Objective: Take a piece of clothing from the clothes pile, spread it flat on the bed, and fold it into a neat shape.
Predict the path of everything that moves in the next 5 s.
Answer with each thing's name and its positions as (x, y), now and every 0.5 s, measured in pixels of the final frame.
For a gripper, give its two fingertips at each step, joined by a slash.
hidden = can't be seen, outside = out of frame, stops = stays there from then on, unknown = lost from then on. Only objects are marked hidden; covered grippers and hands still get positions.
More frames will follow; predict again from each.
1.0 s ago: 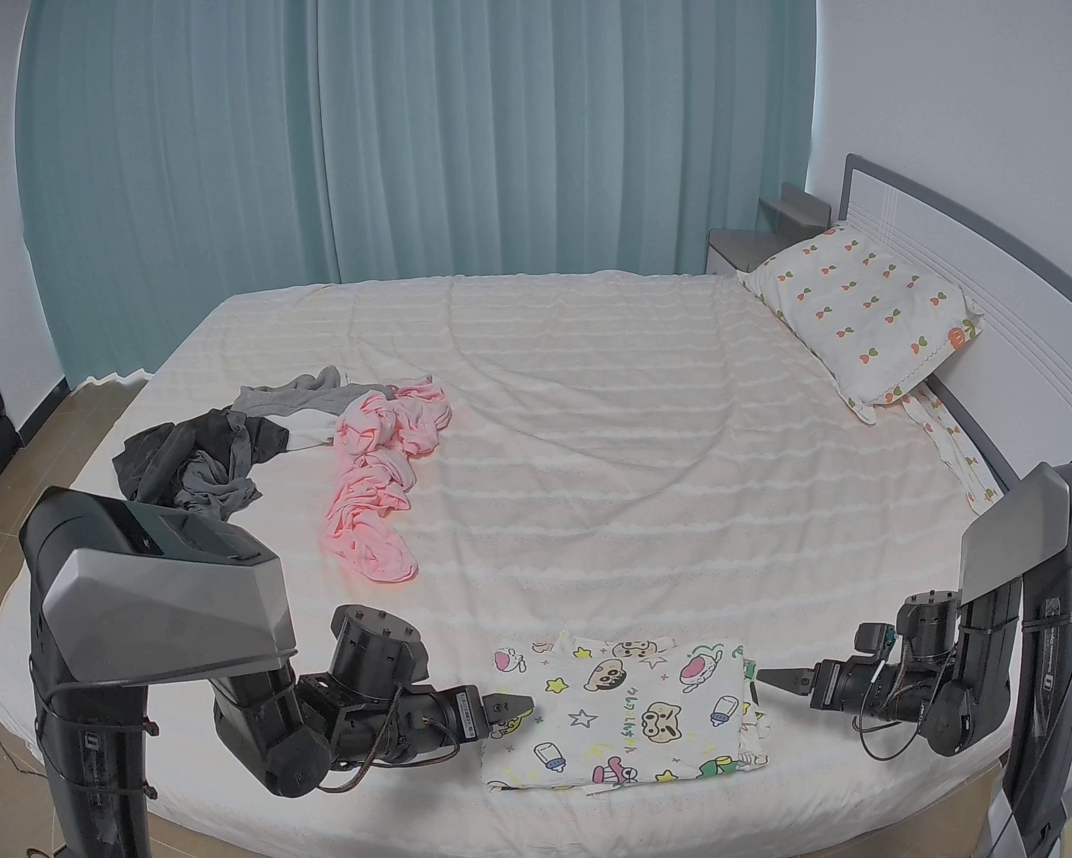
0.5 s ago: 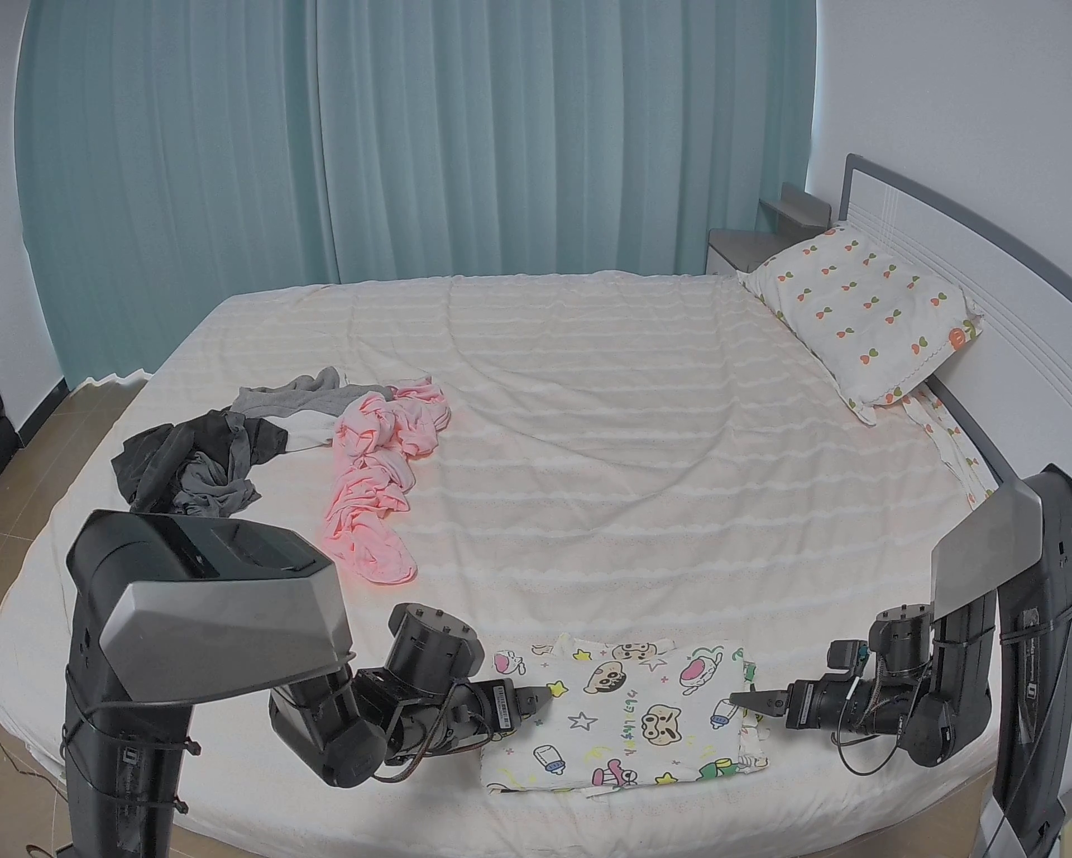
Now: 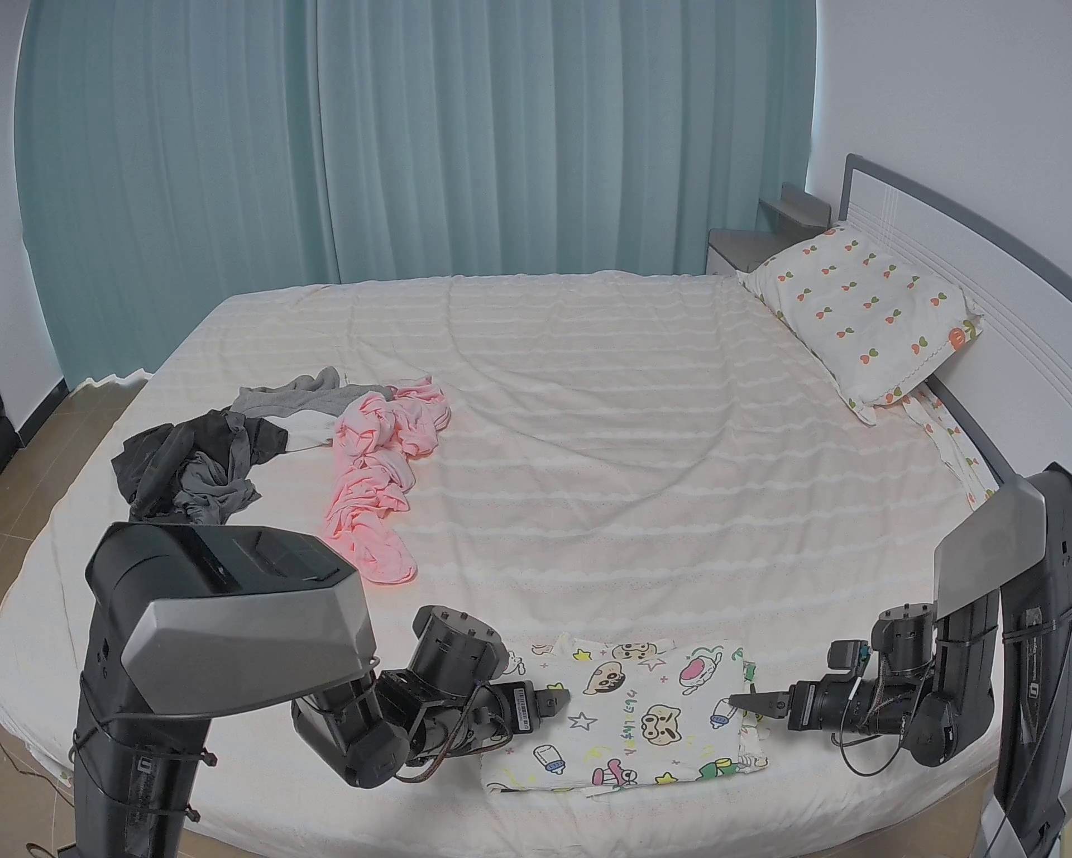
robot's left gripper: (483, 702)/(560, 694) (491, 704)/(569, 699) (493, 705)/(571, 700) (498, 705)/(565, 700) (534, 708)/(539, 708) (533, 697)/(538, 696) (528, 696)/(532, 695) (526, 697)/(531, 697) (525, 696)/(530, 695) (522, 687)/(527, 686) (528, 677)/(533, 676)
robot's right gripper: (732, 699)/(775, 700) (710, 720)/(753, 713) (698, 705)/(742, 700) (691, 706)/(724, 701) (701, 702)/(703, 702) (699, 696)/(702, 696) (684, 709)/(735, 706) (670, 710)/(726, 703) (687, 710)/(690, 710) (685, 694)/(688, 694) (687, 689)/(690, 689)

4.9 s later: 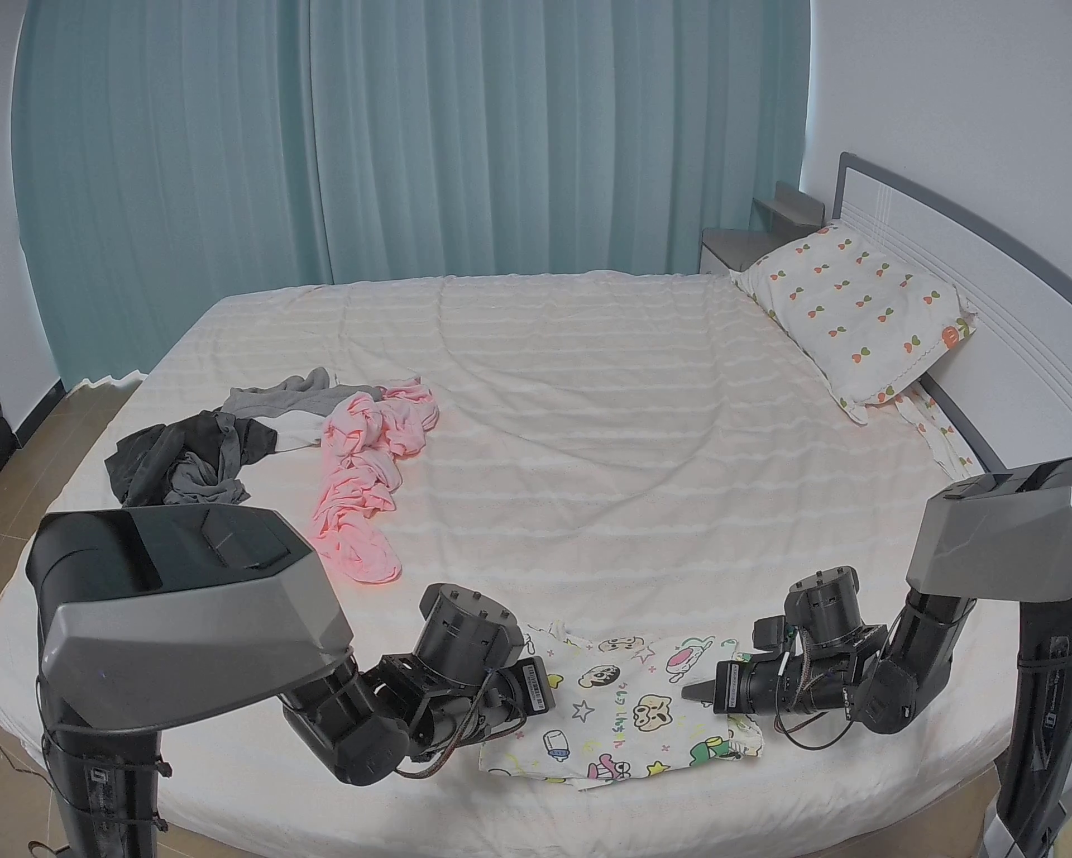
white cartoon-print garment: (616, 706) (613, 697) (613, 672) (590, 688) (567, 704) (551, 702) stops
robot's left gripper: (527, 679)/(532, 678) (536, 657)/(541, 656) (567, 622)/(572, 621) (503, 644)/(508, 643) (453, 662)/(503, 647) (400, 679)/(477, 653) (377, 678)/(448, 649) (354, 667)/(418, 632) (255, 601)/(319, 560) (79, 606)/(136, 568) outside/(26, 682)
robot's right gripper: (686, 689)/(690, 690) (685, 686)/(688, 687) (687, 666)/(690, 666) (664, 683)/(667, 683) (637, 693)/(640, 693) (618, 673)/(622, 673) (608, 655)/(665, 660) (689, 608)/(742, 624) (812, 529)/(869, 548) (984, 537)/(1029, 548) (1031, 679)/outside

